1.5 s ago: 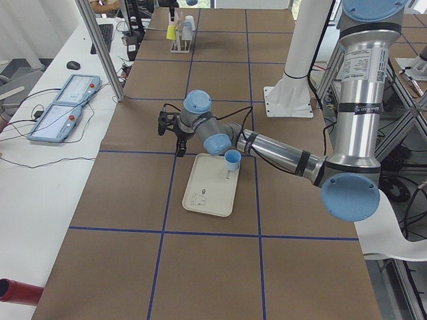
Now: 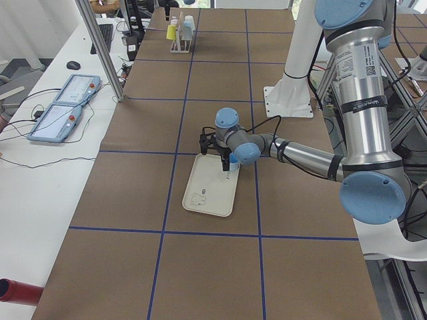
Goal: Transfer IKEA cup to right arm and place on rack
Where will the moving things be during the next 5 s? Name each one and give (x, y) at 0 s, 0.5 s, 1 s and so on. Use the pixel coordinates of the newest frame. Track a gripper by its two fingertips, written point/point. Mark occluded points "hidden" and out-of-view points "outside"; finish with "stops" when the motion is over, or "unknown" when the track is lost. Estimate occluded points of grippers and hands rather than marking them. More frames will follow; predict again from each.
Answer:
light blue cup: (233, 160) (233, 160) (233, 160) hidden hidden hidden (213, 51) (216, 46) (221, 38) (228, 33) (229, 32)
robot's left gripper: (227, 170)/(226, 153) (236, 174)/(235, 159) (237, 168)/(236, 166) (225, 148)/(225, 147) (210, 108)/(210, 107) (209, 83)/(209, 83) (216, 64)/(216, 63) (220, 52)/(220, 52) (227, 44)/(227, 44) (233, 41)/(233, 40) (236, 38)/(235, 38)
robot's right gripper: (169, 21)/(168, 15) (170, 18)/(170, 12) (181, 14)/(181, 9) (190, 17)/(192, 14) (196, 31)/(199, 31) (202, 34)/(204, 39) (210, 31)/(212, 42) (217, 22)/(219, 38) (222, 22)/(223, 38) (224, 22)/(225, 38) (227, 21)/(228, 38)

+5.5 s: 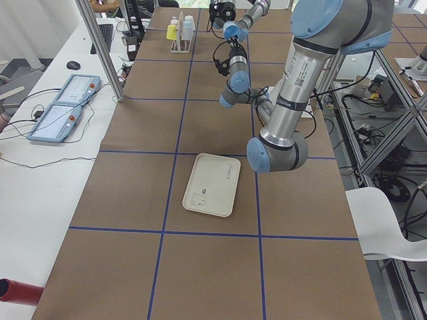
light blue cup: (231, 31) (221, 30) (210, 28) (200, 27) (191, 20) (182, 14) (173, 7) (172, 8) (172, 10) (172, 13) (173, 17)
robot's left gripper: (236, 38)/(236, 37) (237, 37)/(236, 36) (228, 47)/(221, 35) (212, 70)/(207, 54) (186, 101)/(185, 82) (158, 132)/(161, 112) (147, 164)/(155, 147) (150, 178)/(160, 160) (154, 177)/(163, 160) stops
robot's right gripper: (228, 20)/(229, 37) (229, 22)/(229, 35) (225, 18)/(225, 31) (202, 18)/(201, 28) (183, 17)/(184, 20) (173, 6)/(174, 3) (172, 5)/(172, 1) (170, 7)/(170, 3) (170, 11)/(170, 7) (172, 13)/(172, 9) (174, 15)/(174, 10)

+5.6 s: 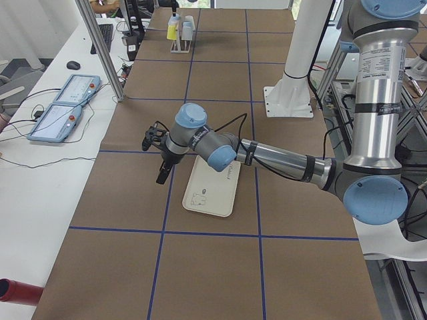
robot's left gripper: (159, 183)/(167, 165) (157, 191)/(167, 173) (170, 201)/(177, 181) (181, 213)/(187, 192) (183, 213)/(189, 192) (180, 206)/(186, 185) (183, 211)/(188, 189) stops
robot's right gripper: (175, 17)/(174, 10) (175, 12)/(174, 6) (185, 7)/(185, 1) (198, 4)/outside (202, 5)/outside (200, 6)/(200, 0) (201, 7)/(201, 1) (201, 8)/(201, 3) (204, 10)/(204, 5) stops

